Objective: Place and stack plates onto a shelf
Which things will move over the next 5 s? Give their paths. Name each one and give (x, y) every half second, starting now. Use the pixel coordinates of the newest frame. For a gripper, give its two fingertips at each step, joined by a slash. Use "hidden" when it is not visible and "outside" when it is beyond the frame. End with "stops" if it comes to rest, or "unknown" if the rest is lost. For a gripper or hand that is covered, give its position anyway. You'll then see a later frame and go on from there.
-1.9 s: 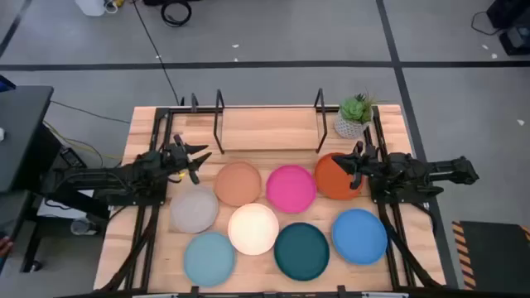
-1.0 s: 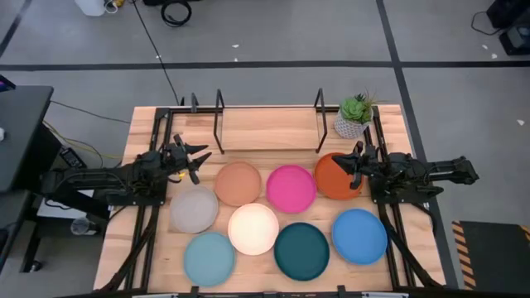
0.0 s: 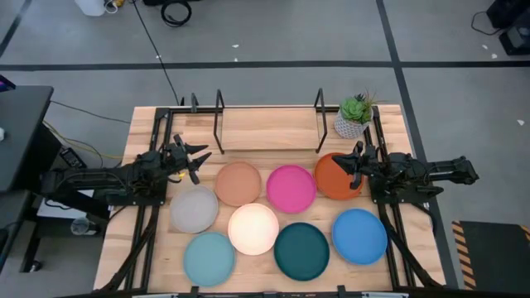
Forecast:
robot's left gripper: (209, 146)/(212, 153) (209, 146)/(212, 153) (206, 141)/(209, 147) (206, 142)/(209, 148) (211, 155)/(212, 163) (212, 155)/(213, 163) (212, 155)/(213, 163) (212, 150)/(213, 158) stops
robot's right gripper: (332, 157)/(332, 156) (332, 157)/(332, 156) (332, 156)/(332, 156) (339, 143)/(339, 143) (332, 147)/(332, 146) (314, 158)/(314, 157) (316, 175)/(318, 166) (323, 191)/(327, 181) (325, 200)/(328, 192) (331, 195)/(332, 194) (338, 195)/(338, 194)

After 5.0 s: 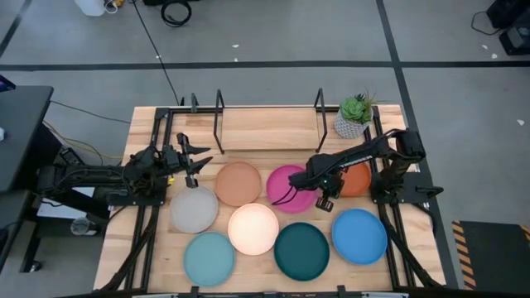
orange plate: (346, 173) (311, 176) (284, 142) (288, 127) stops
robot's right gripper: (338, 195)/(338, 194) (311, 199)/(311, 198) (299, 166)/(299, 166) (302, 149)/(301, 149) (303, 147)/(302, 146) (301, 145)/(300, 144) (301, 146)/(301, 144) (306, 149)/(305, 146) (303, 179)/(302, 176) (310, 201)/(307, 194) (316, 206)/(312, 197)

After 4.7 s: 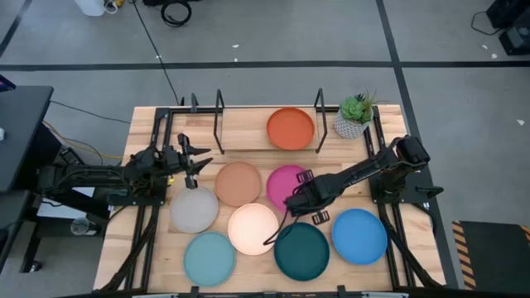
pink plate: (291, 189) (287, 185) (283, 182) (280, 178) (285, 149) (290, 126) stops
robot's right gripper: (310, 202)/(306, 193) (316, 206)/(312, 198) (311, 198)/(311, 198) (296, 198)/(295, 198) (295, 162)/(294, 161) (297, 149)/(297, 148) (297, 153)/(297, 150) (292, 157)/(291, 154) (269, 189)/(267, 185) (261, 192)/(259, 189) (261, 193)/(258, 191)

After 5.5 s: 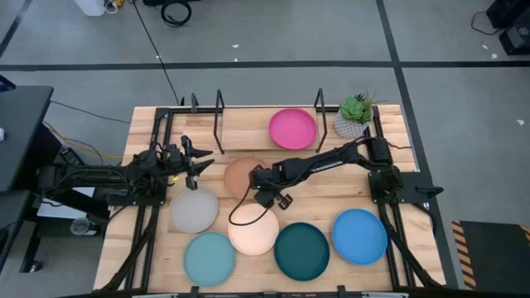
light terracotta plate: (248, 179) (238, 164) (237, 139) (241, 136) (244, 133) (245, 133) (245, 133) (245, 133) (245, 133) stops
robot's right gripper: (263, 193)/(263, 193) (257, 183)/(256, 183) (248, 161)/(247, 161) (251, 151)/(251, 150) (248, 150)/(248, 146) (261, 157)/(260, 153) (259, 153)/(259, 149) (256, 149)/(255, 145) (255, 153)/(254, 150) (253, 147)/(252, 143) (253, 163)/(252, 159)

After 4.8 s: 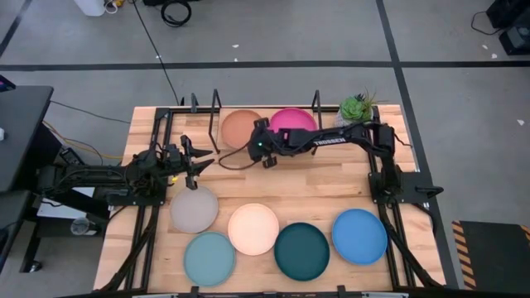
dark teal plate: (301, 252) (301, 252) (301, 252) (303, 250) (305, 249) (302, 238) (290, 201) (282, 160) (286, 147) (290, 135) (292, 127)
robot's right gripper: (255, 144)/(254, 140) (258, 193)/(257, 189) (292, 220)/(290, 214) (301, 227)/(299, 220) (300, 223)/(300, 223) (298, 215)/(298, 215) (284, 179)/(284, 179) (283, 120)/(283, 120) (289, 99)/(289, 99) (291, 99)/(291, 97) (288, 106)/(289, 102)

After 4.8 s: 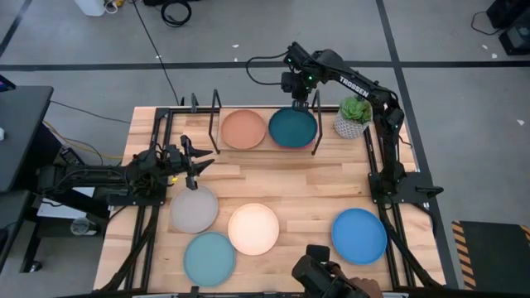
grey plate: (194, 209) (194, 209) (194, 209) (194, 209) (194, 209) (194, 209) (194, 209) (194, 209) (194, 209) (210, 196) (230, 172)
robot's left gripper: (213, 152)/(215, 159) (214, 152)/(215, 160) (214, 153)/(216, 161) (210, 149)/(211, 156) (224, 171)/(224, 178) (218, 216)/(220, 220) (218, 214)/(224, 218) (213, 216)/(219, 220) (210, 214)/(216, 219) (208, 216)/(208, 216) (241, 191)/(242, 191)
robot's right gripper: (292, 99)/(292, 96) (277, 130)/(277, 127) (273, 167)/(273, 163) (280, 180)/(279, 176) (285, 172)/(285, 167) (287, 181)/(287, 177) stops

